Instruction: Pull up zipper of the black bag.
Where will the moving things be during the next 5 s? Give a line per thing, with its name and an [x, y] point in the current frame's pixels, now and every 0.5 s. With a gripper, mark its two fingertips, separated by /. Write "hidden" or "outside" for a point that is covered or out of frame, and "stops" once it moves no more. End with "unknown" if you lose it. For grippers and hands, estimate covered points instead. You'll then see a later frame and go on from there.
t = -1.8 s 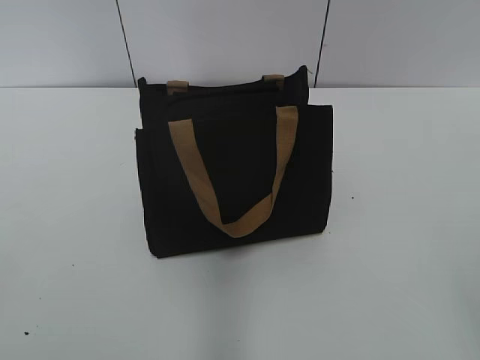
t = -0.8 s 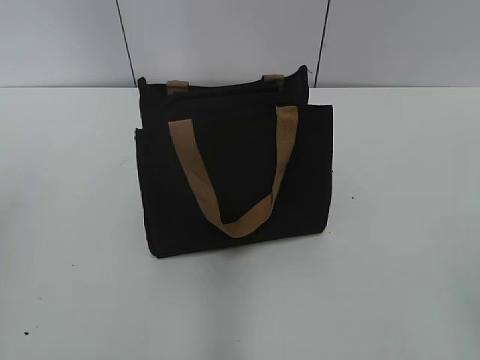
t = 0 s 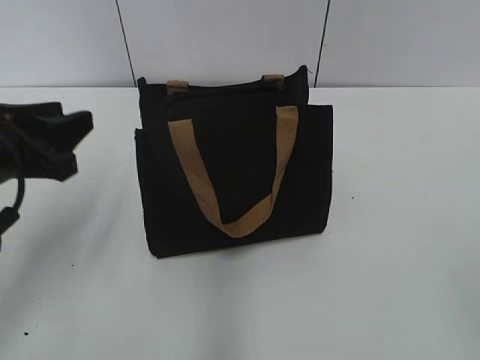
metal zipper pull with ring: hidden hidden hidden hidden hidden [107, 92] [107, 77] [127, 84] [148, 94] [152, 95] [154, 95]
robot's left gripper: [59, 110]/[85, 118] [122, 170]/[142, 182] [140, 181]/[158, 192] [156, 175]/[171, 184] [166, 180]/[168, 181] [127, 138]/[129, 139] [96, 102]/[99, 103] [97, 87]/[99, 89] [100, 75]/[103, 76] [114, 83]/[116, 84] [114, 82]/[116, 84]
robot's right gripper: outside outside outside outside outside outside outside outside outside [371, 150]/[403, 130] [228, 112]/[263, 90]

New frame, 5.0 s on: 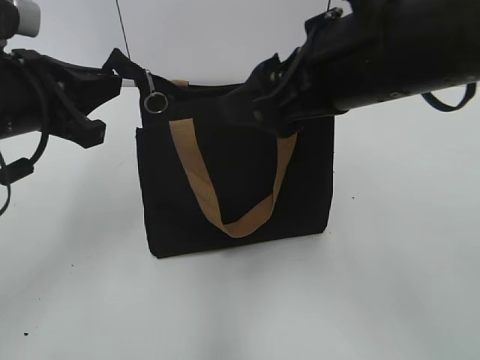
metal zipper pull with ring: [154, 95] [154, 95] [154, 95] [154, 95] [154, 91] [159, 87] [165, 83] [194, 81] [238, 83] [283, 82] [287, 84]
robot's left gripper: [114, 82]/[116, 84] [114, 82]/[116, 84] [114, 82]/[116, 84] [114, 82]/[116, 83] [114, 82]/[116, 83] [108, 88]/[110, 90] [92, 103]/[94, 104] [88, 110]/[90, 111] [78, 121]/[80, 122] [74, 126]/[76, 128] [71, 127]/[75, 129]
robot's right gripper: [228, 112]/[263, 90] [161, 123]/[193, 96] [146, 127]/[169, 108] [145, 124]/[169, 106] [138, 116]/[154, 105] [163, 109]/[163, 109] [169, 98]/[169, 98] [200, 94]/[200, 94] [247, 97]/[247, 97] [307, 98]/[307, 98] [303, 89]/[307, 89]

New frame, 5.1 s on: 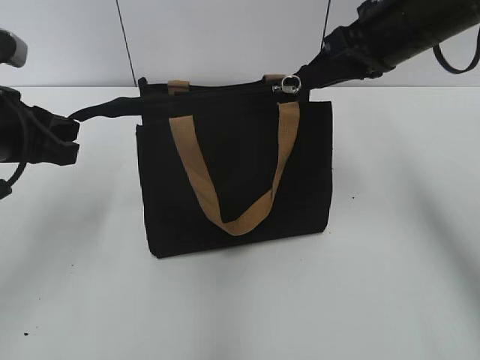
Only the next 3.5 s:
metal zipper pull with ring: [288, 85] [284, 95] stops
robot's left gripper: [68, 127]/[78, 131] [25, 143]/[67, 146] outside outside stops
robot's right gripper: [302, 82]/[313, 81] [305, 74]/[334, 75] [372, 81]/[405, 77] outside outside stops

